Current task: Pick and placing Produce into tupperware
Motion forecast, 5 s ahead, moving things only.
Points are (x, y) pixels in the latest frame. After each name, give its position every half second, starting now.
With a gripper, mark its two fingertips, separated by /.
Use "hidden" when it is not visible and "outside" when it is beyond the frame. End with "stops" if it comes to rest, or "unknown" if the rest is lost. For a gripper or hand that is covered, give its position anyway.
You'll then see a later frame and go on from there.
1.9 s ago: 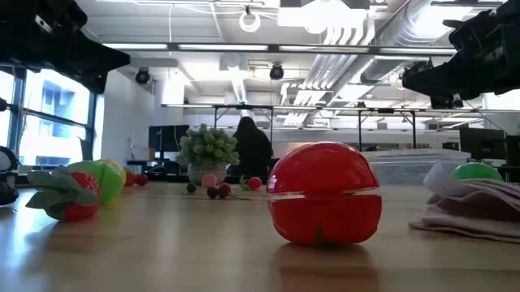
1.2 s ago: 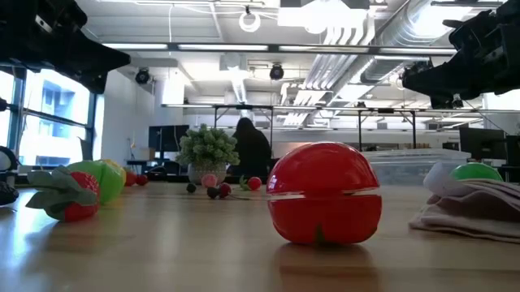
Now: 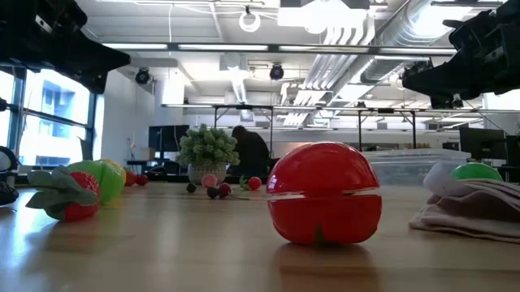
clear plastic container: (413, 170) (413, 170) (413, 170) (413, 170) (413, 170) (413, 170) (413, 170) (408, 170) (395, 170) (382, 170) (333, 170)
robot's left gripper: (131, 60)/(131, 60) (131, 60)/(131, 60) (131, 60)/(131, 60) (131, 59)/(131, 59) (132, 59)/(132, 59) (132, 59)/(131, 59) (135, 22)/(135, 22) (184, 48)/(184, 48) (188, 92)/(188, 92) (164, 71)/(164, 71) (164, 67)/(164, 67)
robot's right gripper: (405, 84)/(403, 86) (405, 84)/(403, 86) (404, 85)/(403, 86) (403, 72)/(401, 75) (399, 52)/(399, 54) (402, 24)/(402, 27) (402, 96)/(404, 97) (393, 155)/(395, 155) (379, 180)/(381, 180) (344, 184)/(346, 184) (289, 186)/(291, 186)

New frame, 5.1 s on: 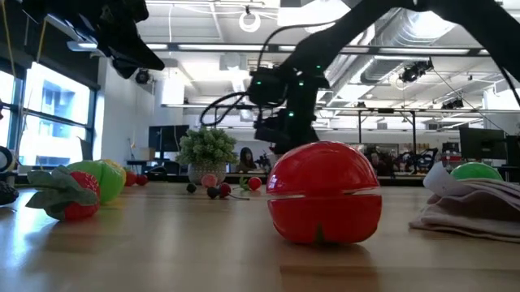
clear plastic container: (322, 170) (304, 171) (306, 170) (305, 168) (298, 170) (292, 170) stops
striped toy watermelon: hidden hidden (379, 176) (394, 177) (419, 177) (427, 178) (414, 177) (401, 177) (401, 177) (413, 177) (422, 178)
robot's right gripper: (281, 188)/(283, 188) (272, 189)/(274, 189) (271, 191)/(272, 190) (266, 191)/(267, 191) (251, 172)/(252, 172) (248, 167)/(248, 167) (258, 168)/(259, 167) (295, 87)/(296, 87) (362, 49)/(364, 50) (461, 97)/(464, 97) (469, 121)/(477, 120)

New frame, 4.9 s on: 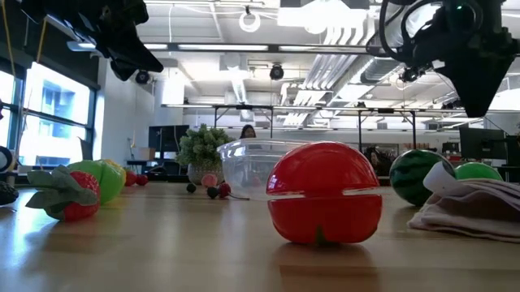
striped toy watermelon: (422, 178) (419, 178) (406, 178) (402, 178) (404, 178) (413, 178) (416, 178) (416, 178) (409, 178) stops
robot's right gripper: (476, 118)/(482, 117) (456, 125)/(473, 122) (455, 119)/(477, 118) (467, 141)/(493, 136) (462, 149)/(491, 145) (467, 157)/(498, 153) (462, 169)/(496, 165) (457, 176)/(505, 167) (454, 199)/(502, 195) (451, 195)/(497, 191) (452, 194)/(489, 191)

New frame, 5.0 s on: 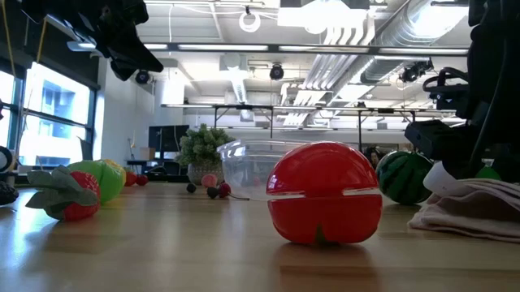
light green toy fruit: (476, 185) (475, 184) (452, 127) hidden hidden hidden hidden hidden hidden hidden hidden
robot's right gripper: (452, 194)/(489, 191) (449, 191)/(484, 188) (420, 138)/(448, 136) (317, 73)/(338, 74) (278, 133)/(294, 136) (271, 172)/(285, 172) (269, 174)/(285, 174) (267, 173)/(283, 173) (267, 173)/(284, 173) (263, 170)/(285, 169) (285, 102)/(306, 99)

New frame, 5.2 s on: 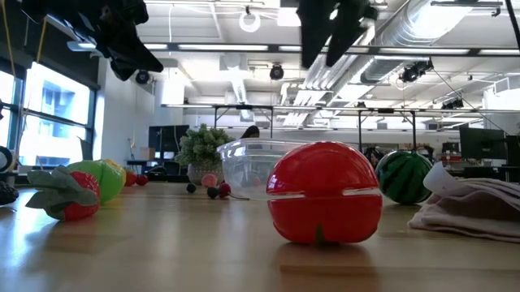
striped toy watermelon: (405, 178) (405, 178) (405, 178) (403, 178) (405, 178) (411, 178) (417, 178) (422, 178) (416, 178) (407, 178) (402, 178)
robot's right gripper: (309, 68)/(331, 66) (391, 84)/(419, 88) (389, 141)/(421, 152) (380, 162)/(412, 172) (375, 172)/(407, 181) (371, 173)/(408, 182) (377, 189)/(416, 194) (391, 194)/(431, 199) (393, 194)/(432, 199) (384, 191)/(416, 195) (381, 190)/(409, 194)

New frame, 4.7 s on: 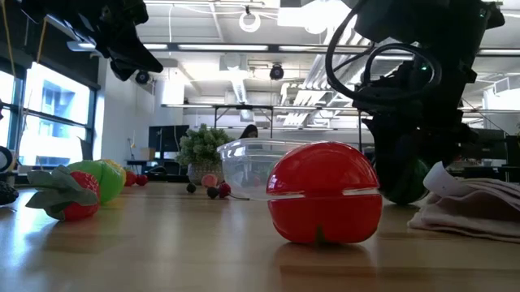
striped toy watermelon: (403, 178) (402, 178) (402, 178) (356, 115) (314, 81) (295, 148) (297, 161) hidden hidden hidden hidden
robot's right gripper: (381, 190)/(411, 194) (381, 190)/(409, 194) (381, 189)/(408, 193) (355, 126)/(379, 137) (287, 83)/(308, 93) (276, 157)/(293, 162) (277, 163)/(293, 167) (275, 168)/(295, 171) (268, 138)/(290, 145) (270, 59)/(281, 83) outside/(301, 22)

